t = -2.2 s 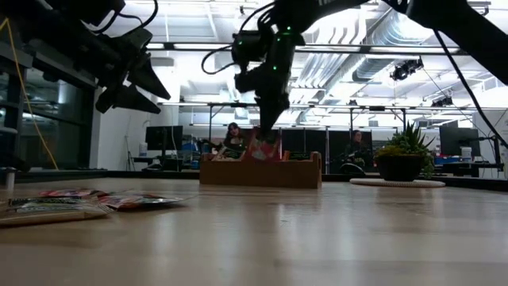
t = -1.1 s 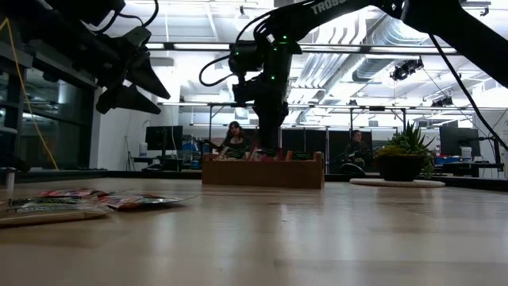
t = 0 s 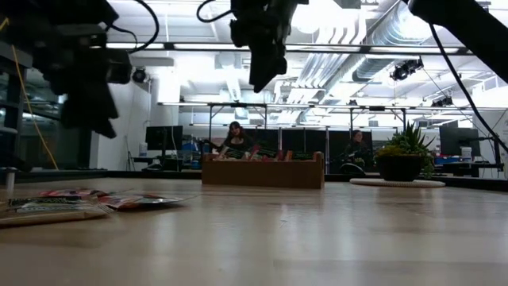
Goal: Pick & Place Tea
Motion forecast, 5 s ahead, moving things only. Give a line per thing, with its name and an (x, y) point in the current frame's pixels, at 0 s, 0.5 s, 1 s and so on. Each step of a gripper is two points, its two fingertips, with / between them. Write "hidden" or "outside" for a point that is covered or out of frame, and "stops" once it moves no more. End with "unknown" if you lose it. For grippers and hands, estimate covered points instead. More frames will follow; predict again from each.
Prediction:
red tea packet: (75, 194) (75, 194) (76, 194) (99, 194) (117, 194) (123, 194) (130, 193) (140, 193) (142, 192) (143, 189) (158, 175)
robot's left gripper: (116, 119)/(119, 98) (74, 129)/(62, 114) (78, 156)/(59, 151) (84, 186)/(70, 190) (91, 186)/(83, 189) (99, 182)/(92, 184) (105, 178)/(100, 179) (119, 176)/(118, 176) (120, 178)/(119, 178) (120, 178)/(118, 177) (120, 143)/(116, 142)
robot's right gripper: (253, 83)/(257, 91) (221, 72)/(227, 84) (199, 114)/(211, 128) (161, 113)/(177, 134) (165, 150)/(185, 172) (169, 157)/(188, 177) (159, 167)/(178, 189) (153, 165)/(173, 187) (160, 172)/(170, 183) (165, 177)/(165, 177) (178, 163)/(178, 164)

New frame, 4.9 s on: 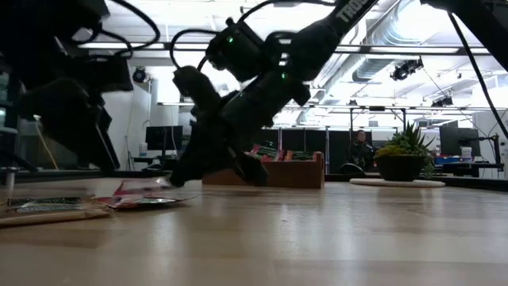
wooden tea box: (263, 171) (263, 171) (263, 171) (263, 171) (263, 171) (263, 171) (266, 171) (279, 172) stops
red tea packet: (264, 163) (264, 163) (264, 163) (264, 163) (264, 163) (264, 163) (266, 163) (278, 163) stops
red tea packet: (144, 187) (211, 128) (277, 70) (285, 94) (293, 118) (299, 140) (303, 153) (315, 164) stops
robot's left gripper: (118, 155)/(114, 154) (126, 113)/(130, 108) (135, 109)/(145, 101) (146, 108)/(158, 97) (146, 108)/(158, 97) (146, 108)/(158, 97) (145, 109)/(157, 97) (145, 109)/(157, 97) (145, 110)/(156, 98) (139, 115)/(148, 102) (137, 115)/(141, 97)
robot's right gripper: (171, 176)/(171, 176) (218, 95)/(218, 95) (283, 57)/(283, 57) (304, 66)/(304, 66) (305, 110)/(305, 110) (305, 125)/(305, 125) (306, 138)/(306, 138) (318, 152)/(318, 152) (319, 147)/(317, 149) (304, 98)/(304, 105) (243, 64)/(246, 77)

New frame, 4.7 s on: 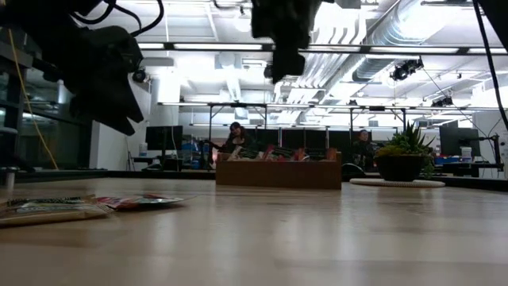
robot's left gripper: (134, 116)/(143, 102) (123, 128)/(122, 108) (126, 151)/(113, 133) (138, 182)/(135, 173) (140, 203)/(136, 207) (143, 201)/(137, 207) (138, 201)/(131, 210) stops
robot's right gripper: (276, 74)/(276, 84) (251, 92)/(257, 104) (245, 118)/(255, 136) (226, 110)/(239, 127) (245, 134)/(259, 149) (237, 145)/(252, 168) (193, 165)/(213, 190) (183, 170)/(212, 203) (155, 180)/(186, 217) (173, 188)/(205, 222) (188, 189)/(218, 221)

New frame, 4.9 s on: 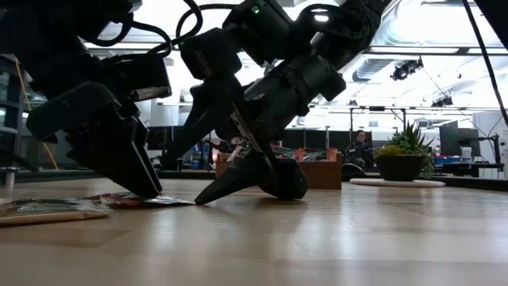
orange tea packet: (146, 201) (144, 201) (138, 199) (129, 196) (132, 196) (132, 197) stops
robot's right gripper: (186, 189)/(217, 221) (195, 192)/(224, 222) (189, 190)/(218, 220) (141, 203)/(173, 234) (160, 220)/(177, 234) (195, 217)/(195, 217) (187, 196)/(188, 196) (160, 172)/(156, 169) (161, 196)/(154, 179) (151, 215)/(148, 198) (173, 226)/(173, 223)

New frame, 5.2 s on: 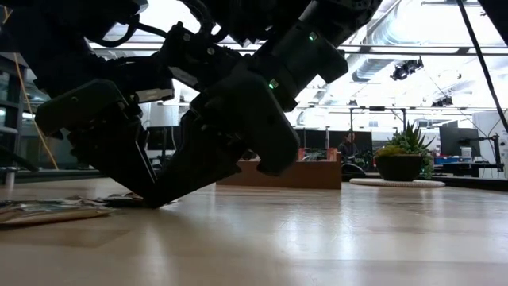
orange tea packet: (135, 200) (138, 198) (154, 191) (200, 161) (242, 124) (277, 114) (304, 123) (312, 143) (317, 156) (316, 157) (317, 160)
robot's left gripper: (137, 201)/(131, 208) (143, 177)/(136, 182) (134, 147)/(125, 157) (125, 144)/(118, 155) (129, 92)/(132, 101) (134, 79)/(141, 88) (152, 81)/(161, 90) (156, 86)/(164, 94) (155, 90)/(163, 97) (151, 91)/(157, 98) (146, 96)/(152, 103)
robot's right gripper: (175, 226)/(175, 225) (180, 208)/(180, 208) (187, 201)/(187, 201) (215, 132)/(215, 132) (253, 101)/(253, 101) (301, 78)/(301, 78) (312, 100)/(312, 100) (333, 136)/(333, 136) (329, 135)/(329, 135) stops

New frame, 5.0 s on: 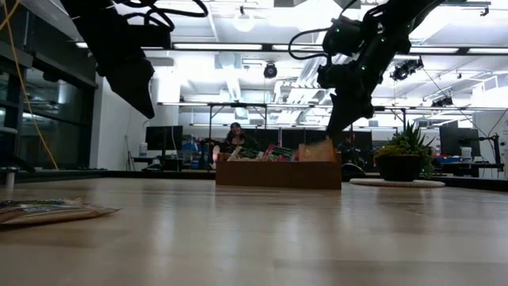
yellow tea packet: (52, 214) (52, 214) (52, 214) (52, 214) (52, 214) (52, 214) (52, 214) (51, 214) (44, 214) (37, 215) (32, 216)
robot's left gripper: (146, 96)/(152, 103) (132, 103)/(141, 107) (80, 108)/(95, 103) (34, 102)/(39, 88) (4, 98)/outside outside outside outside outside outside outside
robot's right gripper: (327, 136)/(328, 136) (323, 121)/(326, 126) (323, 60)/(323, 61) (265, 7)/(265, 7) (67, 85)/(67, 85) (82, 198)/(82, 198) (64, 181)/(64, 181) (78, 181)/(78, 181) (73, 229)/(74, 229) (74, 234)/(74, 234) (70, 236)/(70, 236)

